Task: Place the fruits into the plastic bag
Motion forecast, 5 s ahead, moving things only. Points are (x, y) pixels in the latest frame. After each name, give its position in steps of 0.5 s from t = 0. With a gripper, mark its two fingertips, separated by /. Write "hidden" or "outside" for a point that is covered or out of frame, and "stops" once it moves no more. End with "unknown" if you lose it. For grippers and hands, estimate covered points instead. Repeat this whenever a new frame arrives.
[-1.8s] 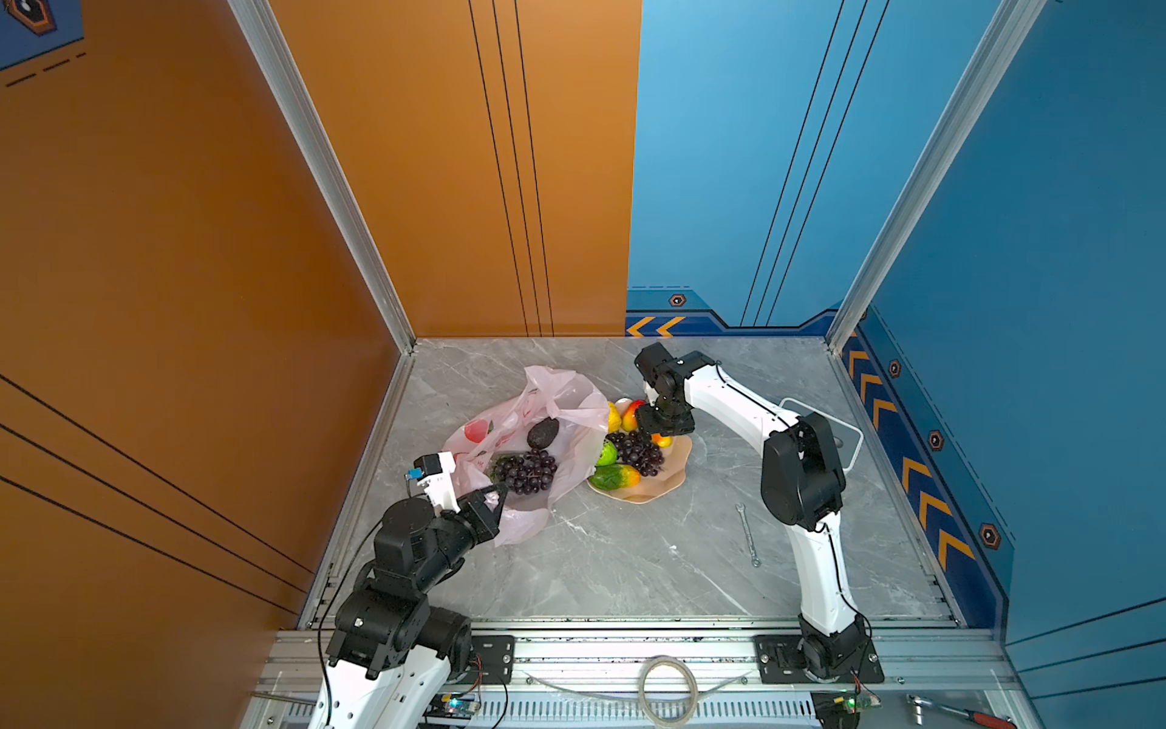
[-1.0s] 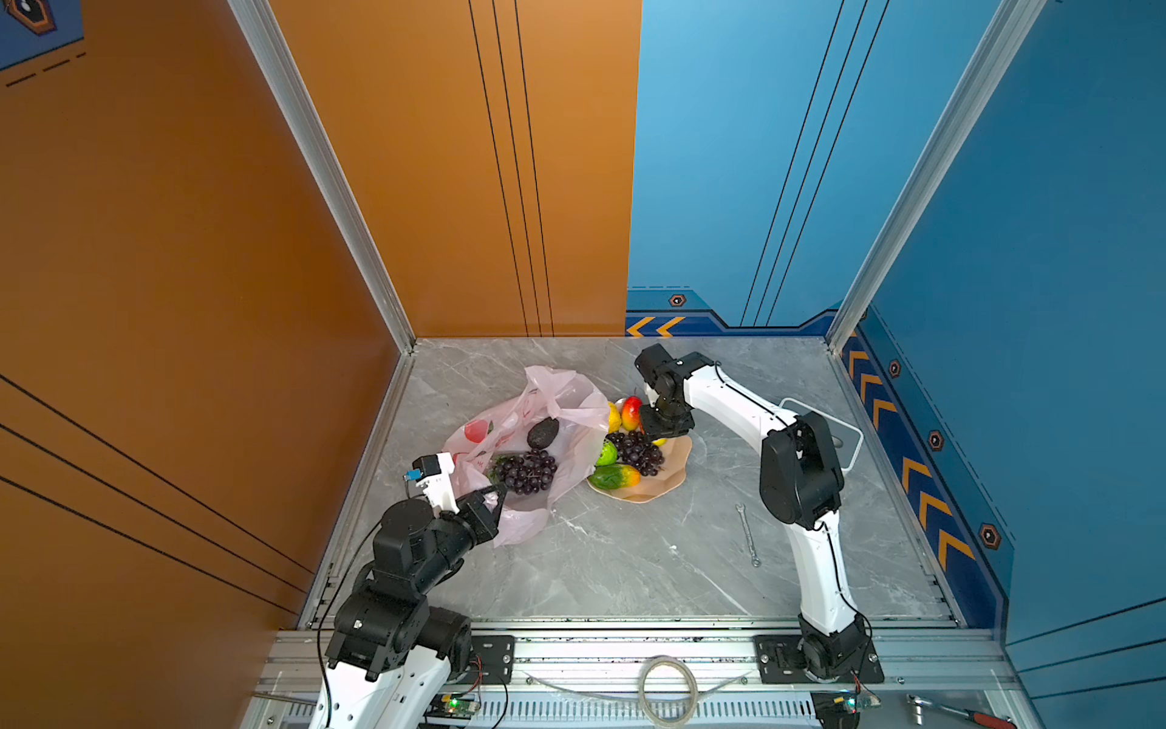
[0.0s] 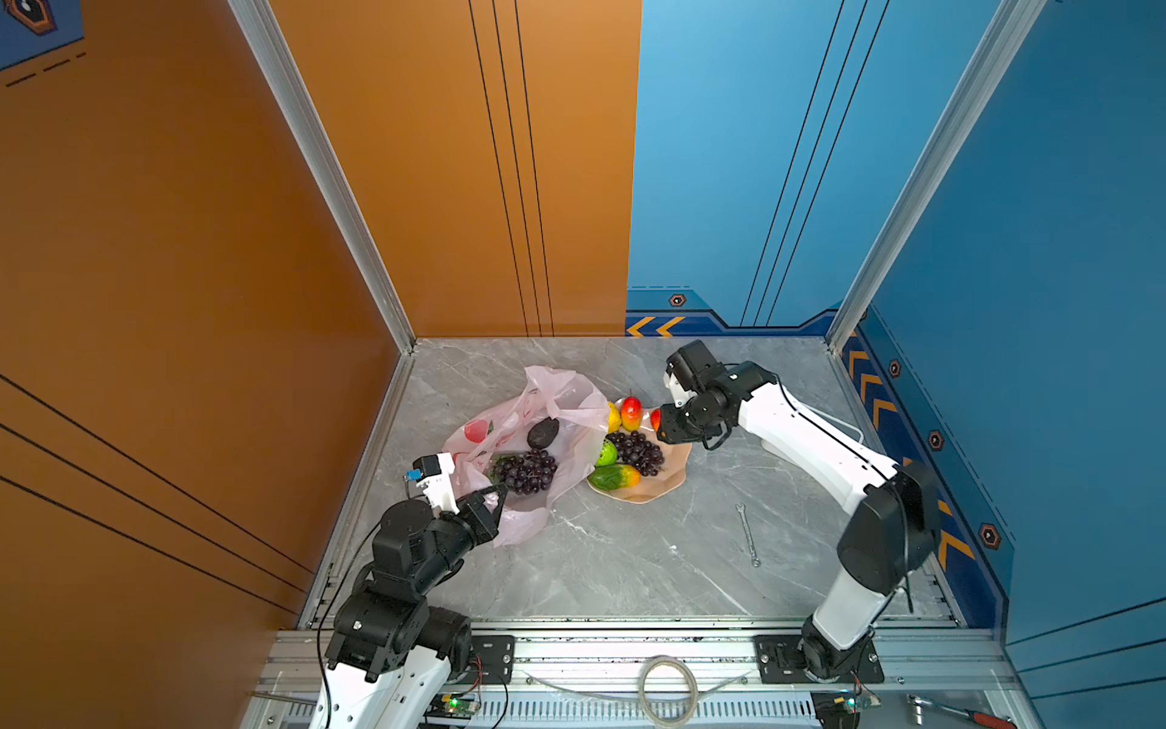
red-yellow mango: (670, 425) (667, 421) (625, 420) (578, 435) (548, 457) (531, 465) (519, 473) (510, 487) (511, 499) stops
robot's right gripper: (662, 436)/(679, 435) (659, 426)/(674, 427) (626, 420)/(639, 423) (577, 449)/(589, 450) (545, 472)/(558, 471) (530, 473)/(544, 473) (517, 480)/(531, 480) (506, 497)/(521, 497) (504, 505)/(526, 505) (499, 505)/(530, 504) (499, 510)/(539, 505)

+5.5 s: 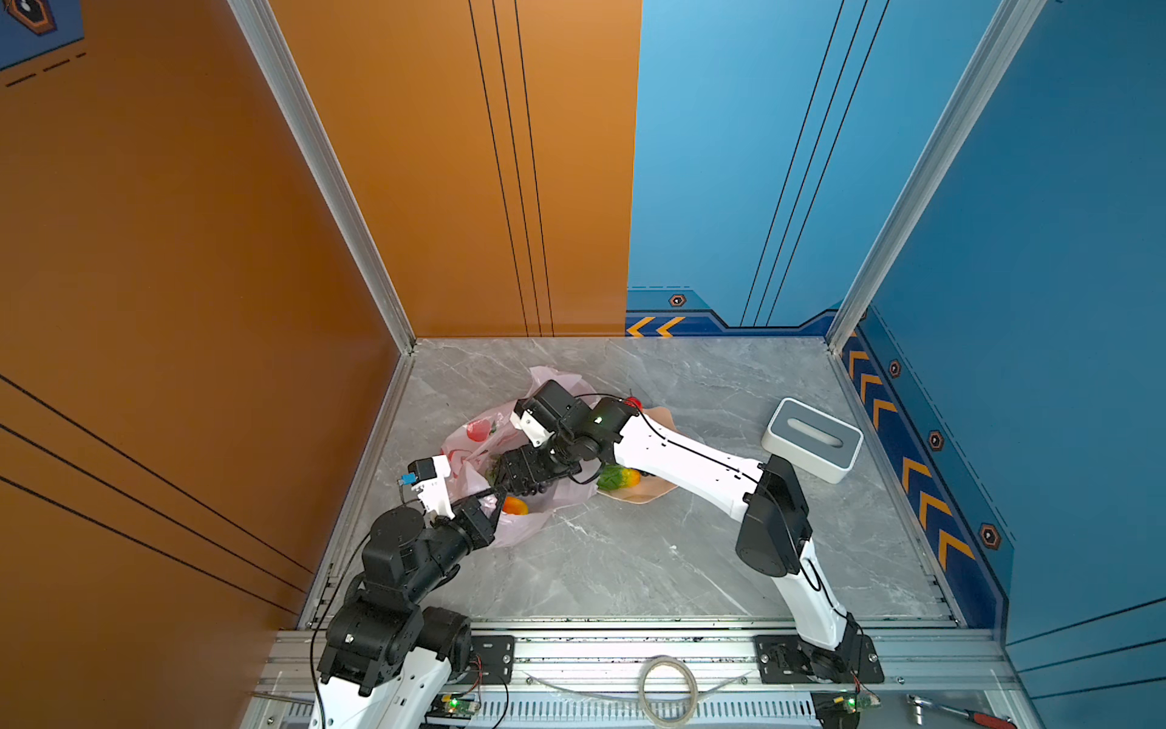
red-yellow mango: (630, 414) hidden hidden (630, 414) (630, 414) (630, 414) (630, 415) (632, 417) (632, 417) (638, 406) (645, 383)
robot's right gripper: (499, 486)/(541, 474) (527, 451)/(573, 431) (614, 406)/(661, 400) (618, 402)/(659, 405) (621, 399)/(656, 402) (623, 405)/(653, 409) (623, 411)/(650, 414) (621, 412)/(647, 416) (624, 413)/(644, 416) (628, 402)/(647, 405) (639, 371)/(659, 373)

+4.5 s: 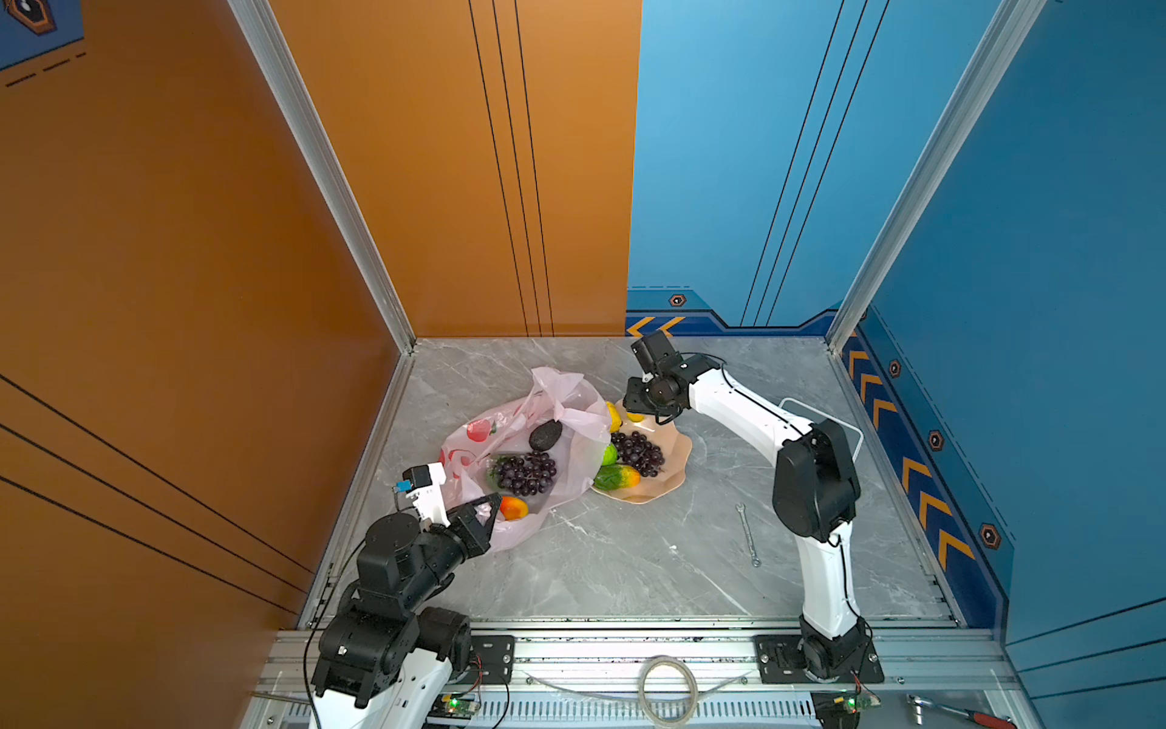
red-yellow mango: (638, 406) (646, 383) (625, 394) (580, 431) (545, 460) (523, 473) (502, 483) (498, 486) stops
robot's right gripper: (628, 403)/(647, 405) (639, 371)/(659, 373) (635, 370)/(653, 373) (566, 417)/(581, 420) (535, 459)/(552, 461) (506, 476)/(523, 477) (488, 494)/(506, 494) (484, 497)/(508, 497) (487, 495)/(520, 491) (501, 481)/(543, 467) (513, 460)/(558, 441)

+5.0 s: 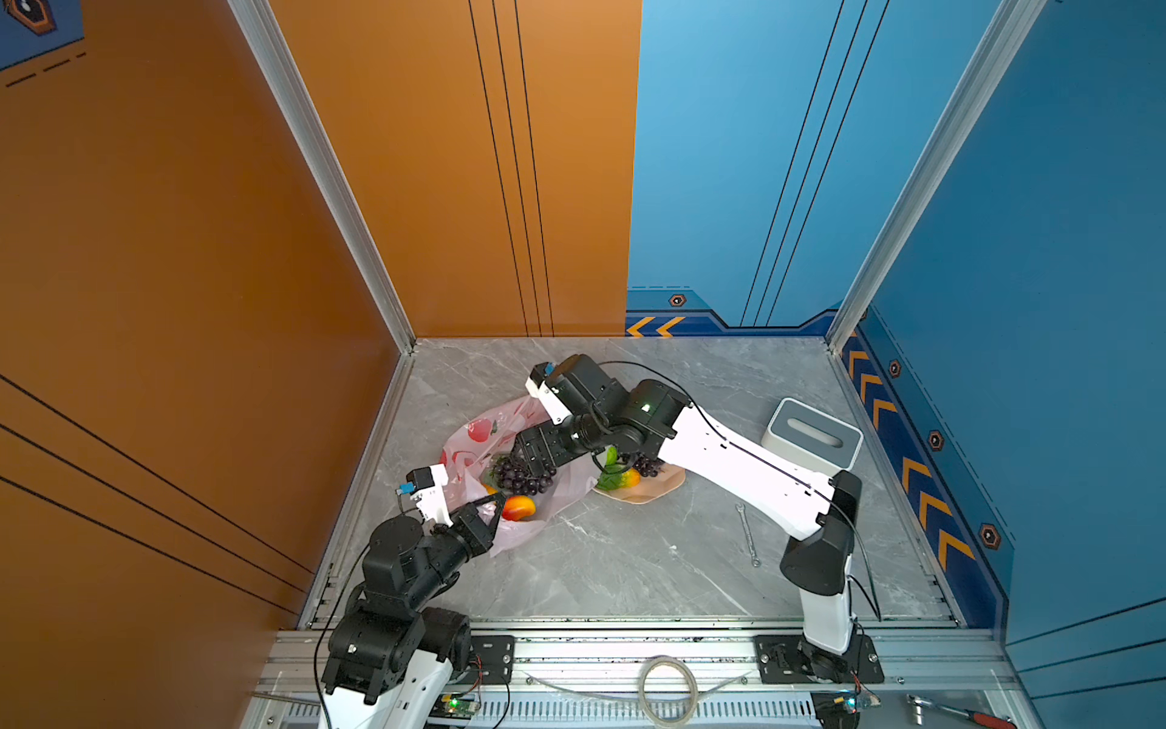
robot's left gripper: (503, 496)/(503, 495) (504, 495)/(504, 495) (500, 499)/(500, 499) (496, 500)/(497, 500) (495, 499)/(496, 499) (486, 500)/(486, 500) (484, 500)/(485, 499) (484, 502)/(484, 501) stops
robot's right gripper: (515, 458)/(560, 438) (579, 408)/(626, 393) (601, 395)/(646, 387) (597, 399)/(639, 395) (587, 407)/(626, 404) (607, 389)/(645, 394) (624, 398)/(658, 408) (602, 415)/(636, 421) (590, 412)/(624, 417) (590, 418)/(618, 421) (602, 414)/(628, 417)

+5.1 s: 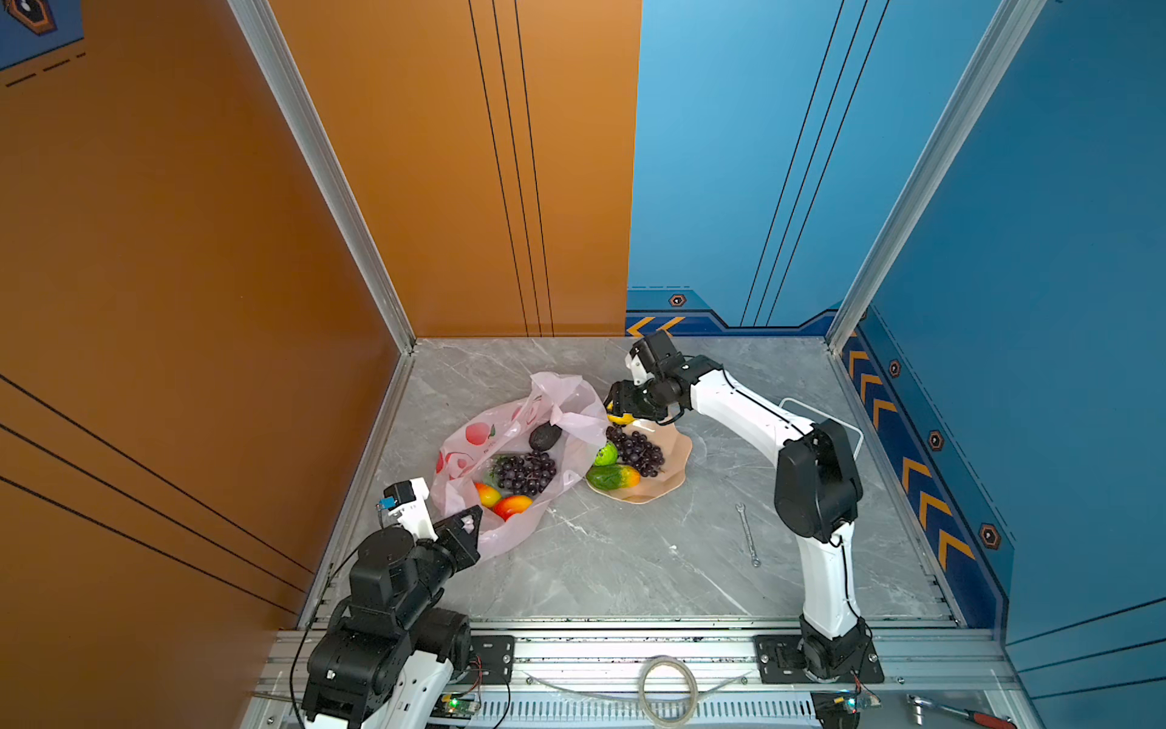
yellow mango: (619, 412) (607, 410) (594, 408) (559, 449) (524, 489) (522, 498) (530, 499) stops
robot's right gripper: (606, 409)/(633, 412) (633, 399)/(661, 403) (580, 412)/(603, 413) (511, 466)/(536, 463) (500, 487)/(526, 485) (496, 499)/(531, 492) (503, 499)/(542, 487) (503, 488)/(545, 471) (497, 456)/(540, 437) (579, 435)/(623, 419) (651, 433)/(696, 432)

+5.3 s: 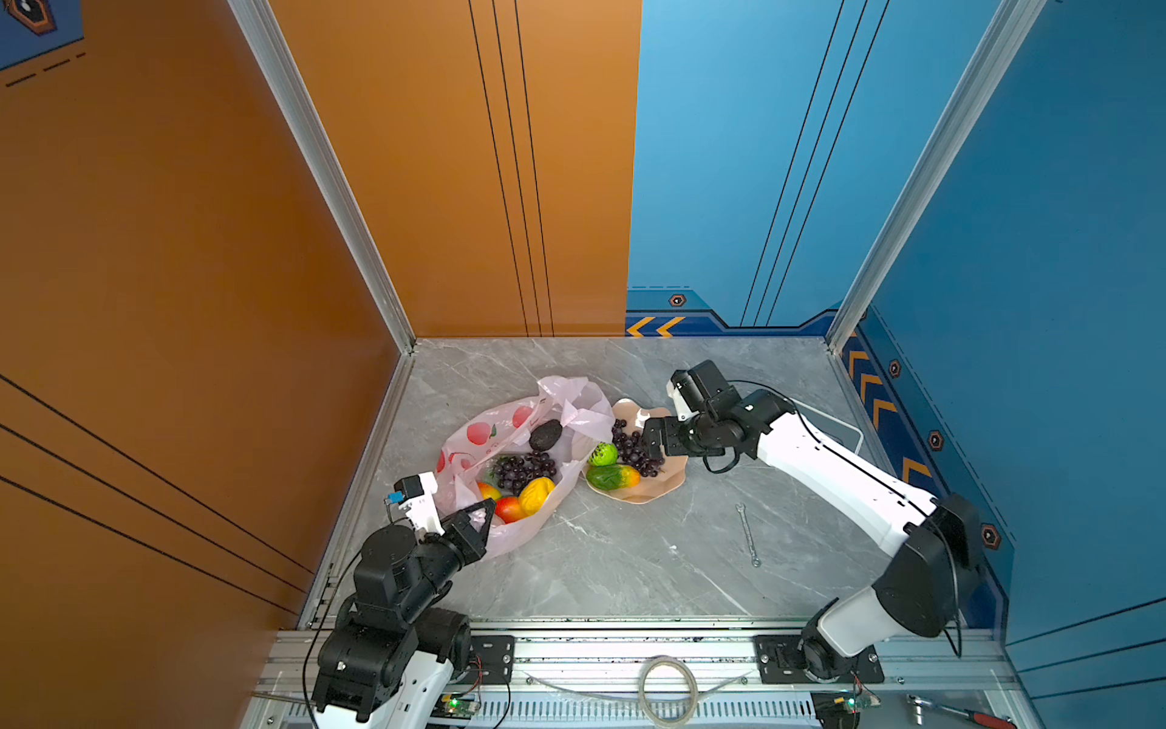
robot's right gripper: (643, 445)/(687, 443) (628, 444)/(669, 441) (621, 443)/(660, 439) (625, 453)/(664, 444) (622, 454)/(659, 440) (624, 457)/(661, 441) (629, 457)/(655, 445) stops

